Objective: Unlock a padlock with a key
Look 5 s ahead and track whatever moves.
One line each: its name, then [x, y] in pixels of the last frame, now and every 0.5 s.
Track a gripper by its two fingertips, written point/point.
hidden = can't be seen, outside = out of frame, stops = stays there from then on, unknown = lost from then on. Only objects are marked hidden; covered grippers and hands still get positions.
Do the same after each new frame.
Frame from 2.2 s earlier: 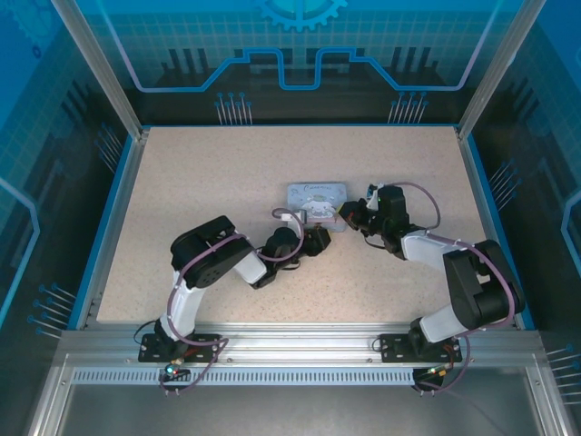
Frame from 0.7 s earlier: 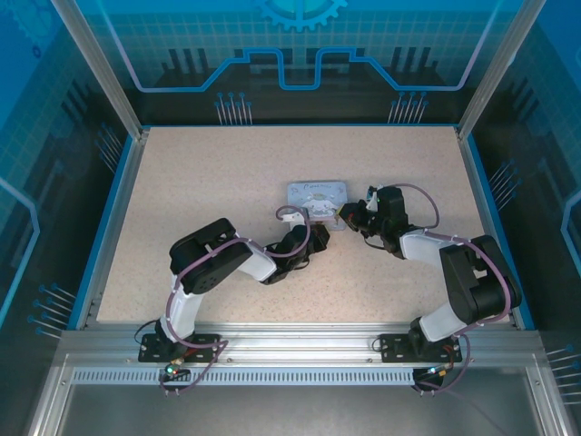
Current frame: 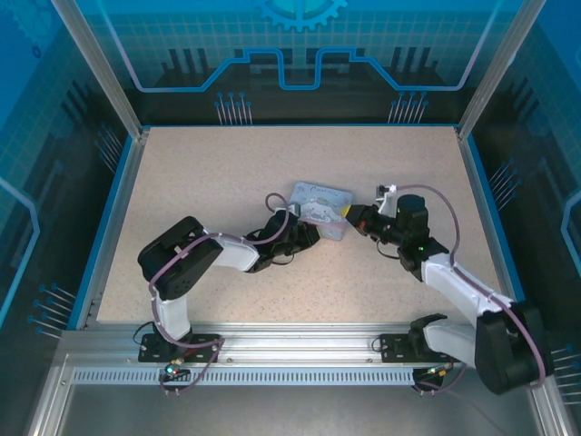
light blue cartoon tin box: [320, 210] [312, 211] [314, 208] [315, 204] [315, 203] [316, 203] [316, 203] [316, 202] [315, 201] [313, 198] [310, 195]
small blue padlock: [315, 232] [310, 230] [317, 226] [320, 222] [320, 222] [320, 222] [320, 222] [320, 222] [320, 221] [318, 218] [315, 215]
robot's left gripper: [315, 231]/[317, 230] [309, 228]/[310, 227] [317, 219]/[318, 218] [318, 217]/[318, 215] [318, 215]/[319, 214] [318, 215]/[319, 214] [318, 215]/[319, 214] [319, 216]/[319, 214] [318, 215]/[319, 214] [316, 213]/[317, 212] [314, 209]/[314, 208]
robot's right gripper: [344, 209]/[344, 209] [343, 254]/[344, 254] [337, 247]/[338, 247] [336, 232]/[336, 232] [336, 229]/[336, 229] [335, 227]/[335, 227] [331, 226]/[331, 226] [330, 225]/[330, 225] [330, 224]/[330, 224] [327, 221]/[327, 221] [324, 217]/[324, 217]

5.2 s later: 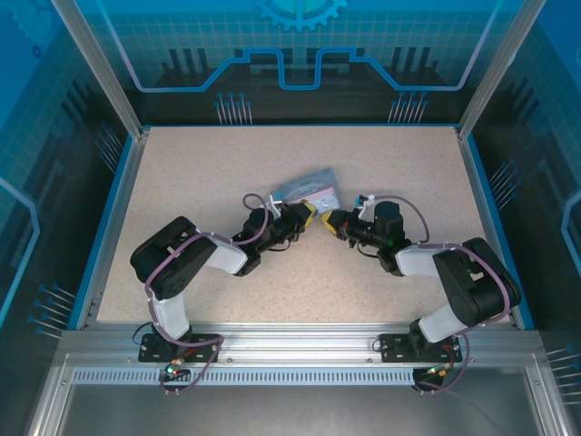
small blue padlock: [314, 213] [314, 213] [313, 213] [313, 213] [313, 215] [312, 216] [314, 217] [312, 218] [309, 217] [306, 218] [307, 226]
small metal key: [320, 218] [320, 217] [320, 217] [320, 217] [320, 219] [320, 221] [321, 220] [319, 221] [315, 220] [311, 222] [312, 231]
robot's left gripper: [313, 208]/[313, 206] [311, 207]/[311, 206] [310, 207]/[311, 206] [311, 207]/[312, 205] [311, 209]/[311, 208] [311, 212]/[312, 211] [313, 212]/[313, 210] [311, 213]/[312, 212] [310, 213]/[310, 211] [305, 214]/[305, 213] [305, 217]/[306, 216]
robot's right gripper: [323, 216]/[323, 216] [321, 215]/[321, 215] [321, 214]/[321, 214] [322, 213]/[322, 213] [322, 215]/[322, 215] [323, 218]/[323, 218] [325, 215]/[325, 215] [321, 218]/[321, 218] [317, 218]/[317, 218] [312, 218]/[312, 218] [311, 219]/[313, 228]

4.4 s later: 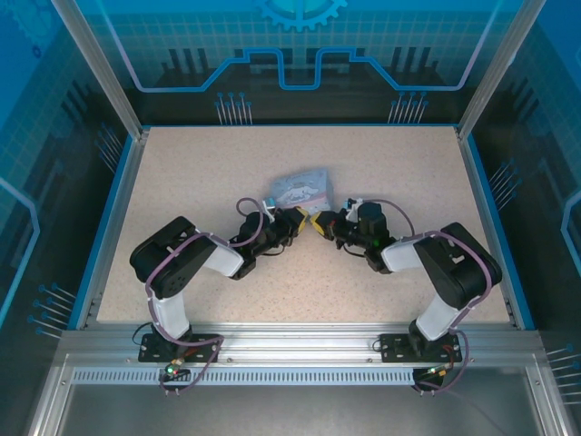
light blue cartoon tin box: [302, 193] [305, 200] [307, 207] [310, 212] [312, 215] [314, 216] [315, 216] stops
small blue padlock: [306, 216] [307, 224] [308, 232] [309, 239] [310, 243] [312, 243] [313, 242] stops
small metal key: [311, 220] [312, 229] [312, 239] [313, 247] [313, 252] [314, 252] [315, 252] hidden hidden [319, 250] [319, 249]
robot's left gripper: [305, 213]/[306, 211] [305, 217]/[306, 215] [308, 225]/[309, 223] [306, 238]/[307, 237] [307, 240]/[309, 239] [312, 239]/[313, 238] stops
robot's right gripper: [312, 217]/[312, 217] [311, 218]/[312, 223] [312, 219]/[319, 238] [315, 226]/[329, 240] [319, 236]/[330, 238] [318, 256]/[332, 252] [315, 252]/[329, 247] [316, 249]/[322, 247] [318, 248]/[319, 248] [319, 241]/[332, 239] [321, 248]/[333, 242]

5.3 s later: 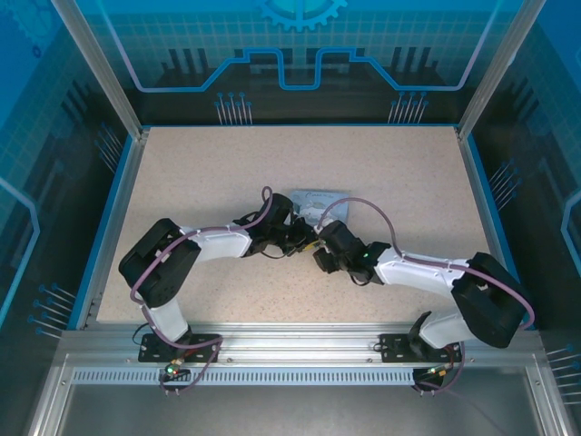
light blue cartoon tin box: [319, 213] [320, 213] [322, 213] [322, 212] [317, 212] [314, 214] [314, 213] [308, 209] stops
robot's left gripper: [316, 238]/[318, 237] [317, 235]/[318, 234] [318, 235]/[319, 234] [318, 236]/[319, 235] [314, 241]/[316, 240] [316, 246]/[322, 244] [307, 253]/[321, 249] [294, 247]/[311, 241] [278, 231]/[296, 223] [278, 230]/[296, 220] [278, 227]/[296, 218]
robot's right gripper: [320, 251]/[332, 245] [321, 243]/[324, 242] [322, 244]/[322, 244] [318, 243]/[327, 241] [323, 236]/[335, 237] [325, 235]/[337, 238] [325, 234]/[338, 236] [318, 217]/[331, 221] [323, 228]/[334, 231] [314, 236]/[325, 237] [315, 234]/[320, 234]

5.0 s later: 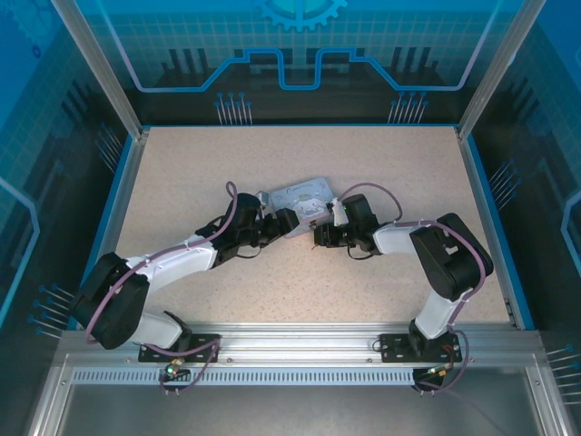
light blue cartoon tin box: [305, 207] [305, 207] [307, 208] [308, 209] [311, 211] [313, 211] [314, 210] [316, 209] stops
robot's left gripper: [278, 227]/[296, 218] [277, 225]/[295, 215] [277, 225]/[295, 215] [263, 221]/[286, 212] [257, 216]/[287, 209] [259, 216]/[289, 211] [259, 215]/[289, 210] [261, 214]/[291, 210] stops
robot's right gripper: [315, 234]/[320, 234] [315, 236]/[323, 236] [319, 237]/[320, 237] [322, 239]/[323, 239] [323, 242]/[324, 242] [324, 241]/[324, 241] [326, 240]/[326, 240] [327, 238]/[327, 238] [325, 236]/[326, 236] [325, 234]/[326, 234] [327, 231]/[327, 231]

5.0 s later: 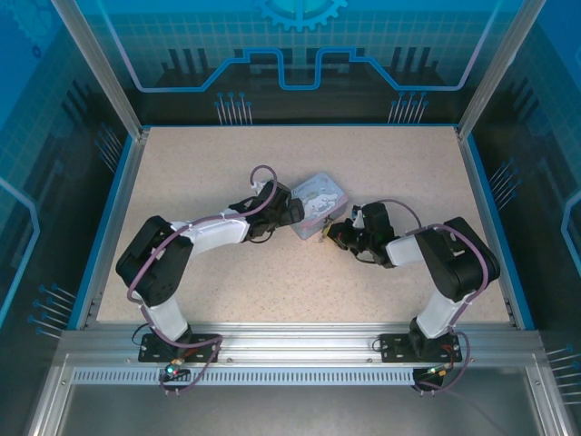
small blue padlock: [327, 228] [329, 224] [330, 221] [337, 216] [352, 224] [367, 238] [373, 243] stops
small metal key: [322, 238] [324, 234] [325, 231] [333, 224] [347, 233] [359, 245] [364, 249] stops
robot's left gripper: [264, 213]/[294, 207] [265, 213]/[295, 207] [267, 214]/[296, 207] [267, 214]/[296, 207] [267, 215]/[297, 210] [262, 202]/[293, 195] [236, 204]/[268, 197] [197, 211]/[232, 207] [168, 210]/[203, 205] [176, 210]/[208, 206] [187, 204]/[218, 204]
robot's right gripper: [327, 231]/[327, 231] [330, 226]/[330, 226] [332, 222]/[332, 222] [340, 216]/[340, 216] [353, 226]/[353, 226] [369, 241]/[371, 245] [381, 230]/[397, 253] [408, 207]/[435, 226] [406, 207]/[438, 217] [398, 206]/[431, 212] [386, 201]/[417, 202]

